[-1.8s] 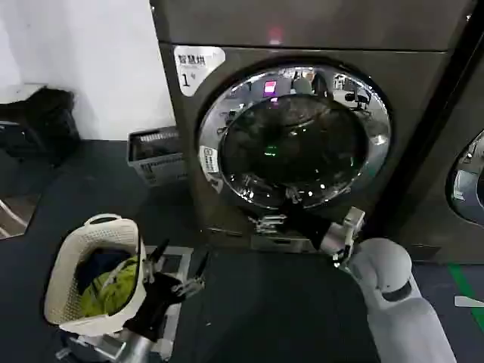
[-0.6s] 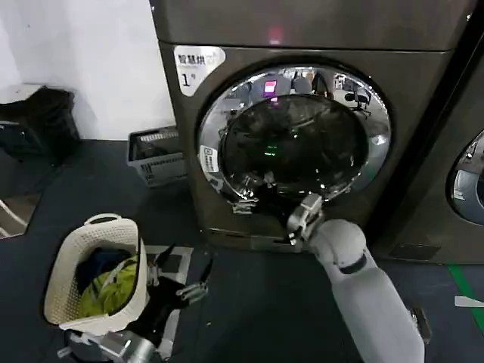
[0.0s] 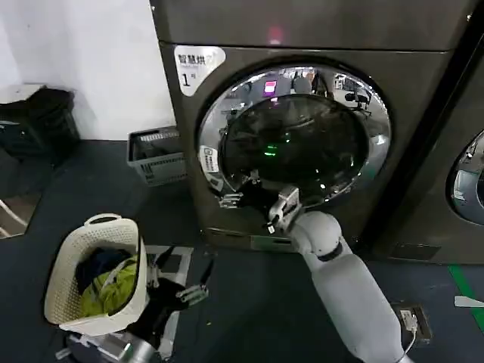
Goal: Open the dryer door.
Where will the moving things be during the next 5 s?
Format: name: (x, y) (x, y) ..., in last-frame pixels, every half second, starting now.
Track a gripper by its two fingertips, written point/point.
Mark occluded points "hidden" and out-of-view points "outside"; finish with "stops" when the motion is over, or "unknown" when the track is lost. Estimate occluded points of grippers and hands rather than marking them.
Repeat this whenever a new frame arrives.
round glass dryer door with chrome rim: (295, 137) (295, 137) (295, 137) (295, 139) (294, 143) (293, 149) (293, 159) (296, 166) (302, 174) (309, 185) (316, 195)
left gripper: (174, 246)/(214, 259) (175, 246)/(215, 259) (176, 246)/(215, 261) (169, 246)/(208, 260) (157, 246)/(196, 257) (144, 242)/(183, 251) (126, 225)/(166, 233) (119, 206)/(157, 213) (127, 192)/(162, 202) (150, 182)/(181, 195) (176, 174)/(203, 191)
right gripper: (207, 188)/(238, 168) (206, 186)/(234, 166) (201, 186)/(228, 165) (199, 193)/(224, 167) (198, 204)/(221, 172) (198, 218)/(221, 180) (208, 240)/(227, 206) (216, 257)/(231, 216) (229, 284)/(244, 234) (245, 314)/(254, 251) (266, 334)/(273, 263)

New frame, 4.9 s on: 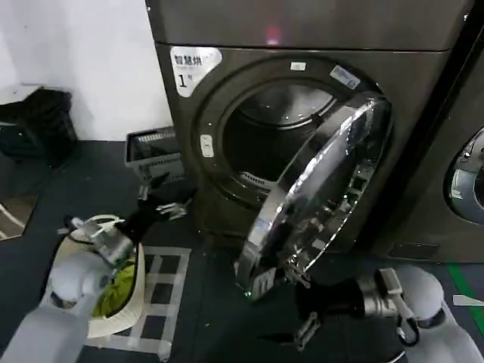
round glass dryer door with chrome rim: (315, 194) (322, 199) (329, 205) (337, 211) (347, 218) (371, 225) (404, 231) (428, 230) (439, 220) (449, 211) (453, 207)
left gripper: (169, 173)/(196, 190) (204, 176)/(231, 198) (239, 180)/(266, 206) (275, 183)/(301, 214) (295, 201)/(317, 235) (319, 215)/(341, 252) (348, 226)/(370, 267) (379, 234)/(401, 277) (415, 237)/(437, 282) (438, 235)/(460, 279) (411, 214)/(435, 251)
right gripper: (257, 338)/(263, 265) (303, 316)/(313, 254) (348, 294)/(363, 244) (394, 272)/(413, 234) outside outside outside outside outside outside outside

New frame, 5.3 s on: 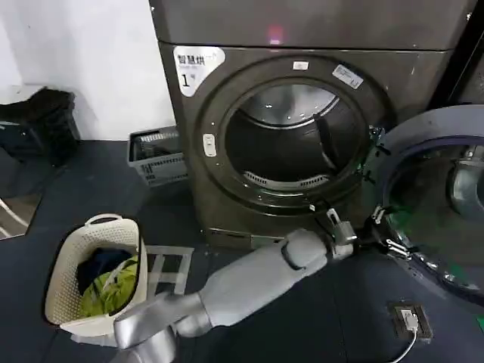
left gripper: (401, 209)/(420, 247) (398, 193)/(425, 241) (405, 171)/(457, 217) (343, 174)/(387, 217) (254, 187)/(276, 228) (167, 199)/(169, 237) (113, 201)/(106, 237) (92, 195)/(80, 232) (91, 204)/(77, 241) (90, 214)/(74, 249) (89, 222)/(71, 257)

